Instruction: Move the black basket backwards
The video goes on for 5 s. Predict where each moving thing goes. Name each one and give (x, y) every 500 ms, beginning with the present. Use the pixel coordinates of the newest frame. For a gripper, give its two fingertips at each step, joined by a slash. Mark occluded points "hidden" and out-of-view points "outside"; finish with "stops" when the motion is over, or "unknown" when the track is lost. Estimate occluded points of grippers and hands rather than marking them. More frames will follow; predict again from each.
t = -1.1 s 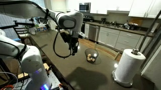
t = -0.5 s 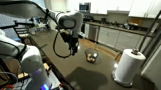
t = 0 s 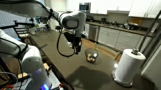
black wire basket with small round items: (92, 55) (92, 55) (92, 55) (92, 55) (92, 55) (91, 55) (91, 55) (89, 54) (83, 52) (77, 51) (73, 51)
gripper: (77, 54)/(73, 49) (82, 52)/(79, 47) (87, 53)/(84, 48) (90, 55)/(87, 51) (93, 59)/(90, 53) (92, 60)/(91, 57) (92, 60)/(92, 59) (91, 58)/(91, 58) (86, 56)/(86, 56) (81, 54)/(80, 54) (76, 54)/(75, 53)

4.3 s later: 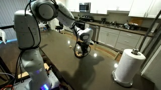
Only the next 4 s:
black wire basket with small round items: (80, 51) (75, 51) (70, 51) (66, 51) (65, 51) stops
gripper: (83, 55)/(83, 55) (78, 54)/(78, 53) (74, 54)/(74, 53) (73, 53)/(72, 53) (72, 52)/(71, 52) (71, 53)/(70, 52) (73, 53)/(68, 52) (73, 52)/(67, 51) (73, 50)/(67, 49)

